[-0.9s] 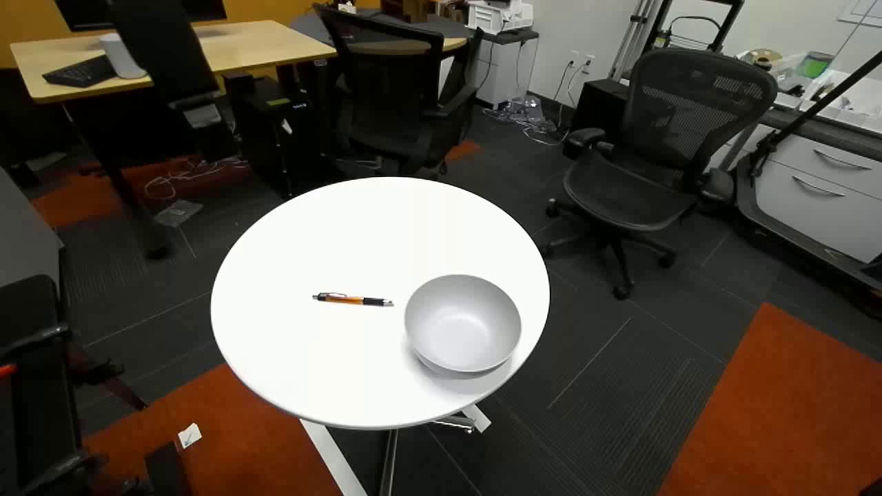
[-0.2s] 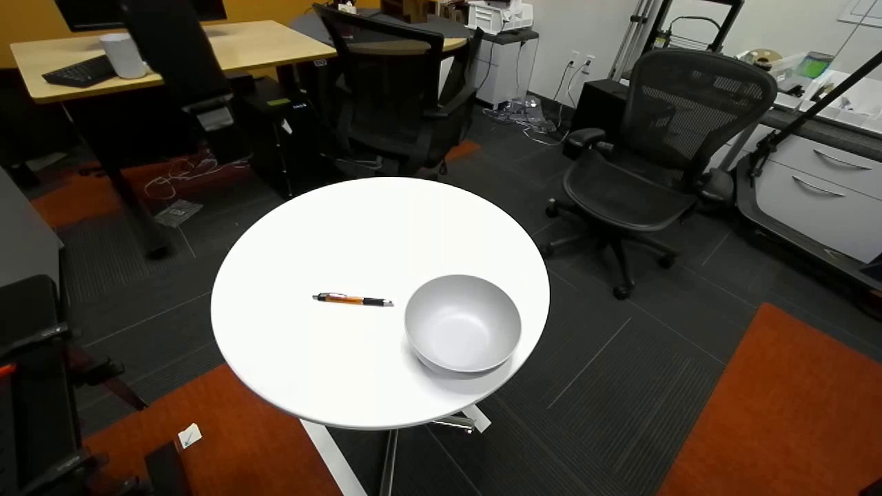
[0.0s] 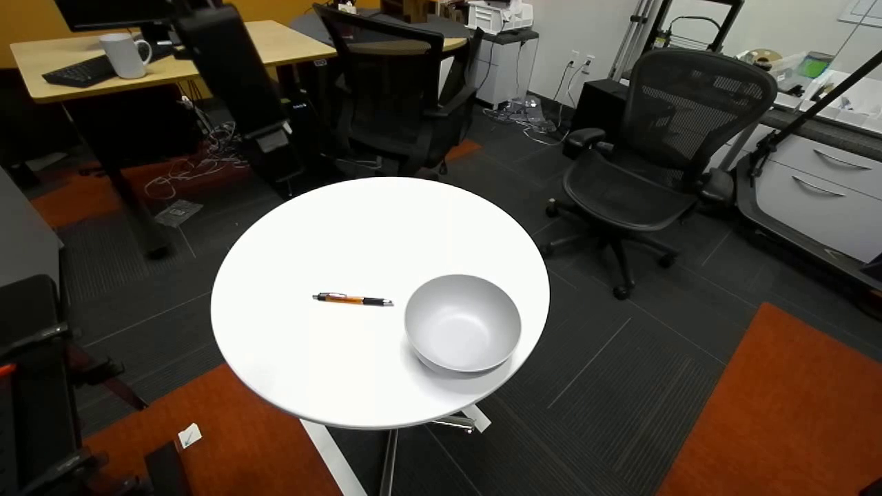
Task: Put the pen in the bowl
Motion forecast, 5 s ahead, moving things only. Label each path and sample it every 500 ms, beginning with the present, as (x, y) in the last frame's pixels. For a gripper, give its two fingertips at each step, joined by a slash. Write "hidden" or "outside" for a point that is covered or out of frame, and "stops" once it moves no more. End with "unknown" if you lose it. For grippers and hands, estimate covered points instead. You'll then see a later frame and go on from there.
gripper: (290, 168)/(260, 127) (368, 245)/(345, 186) (361, 267)/(346, 212) (356, 287)/(345, 236) (357, 291)/(346, 241) (350, 297)/(348, 249) (367, 300)/(367, 257) (372, 312)/(372, 269) (369, 311)/(370, 281) (370, 302)/(370, 295) (371, 290)/(370, 284)

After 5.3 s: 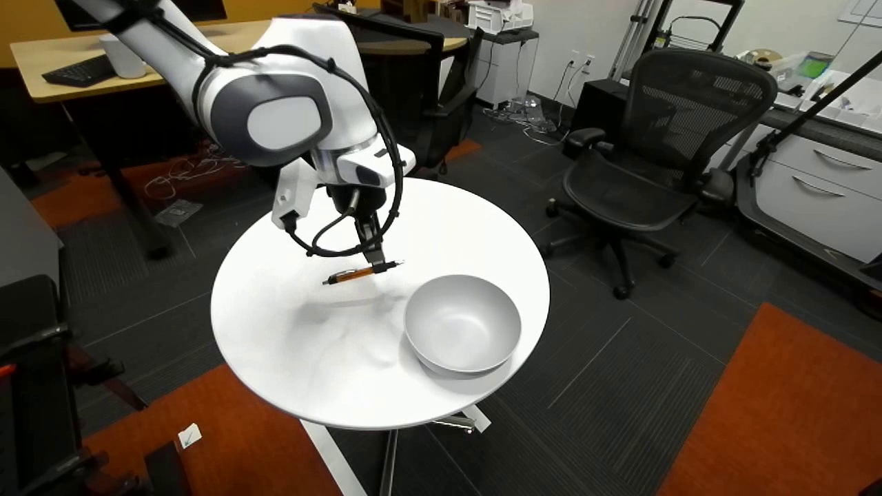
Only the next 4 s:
orange and black pen: (362, 273) (389, 259) (422, 254) (445, 273) (468, 293) (490, 310) (505, 318) (476, 323) (458, 329)
gripper: (382, 270)/(381, 265) (410, 251)/(409, 247) (445, 248)/(444, 242) (459, 276)/(458, 268) (484, 306)/(481, 297) (507, 313)/(503, 305) (517, 321)/(513, 314) (525, 326)/(508, 302) (539, 330)/(504, 282)

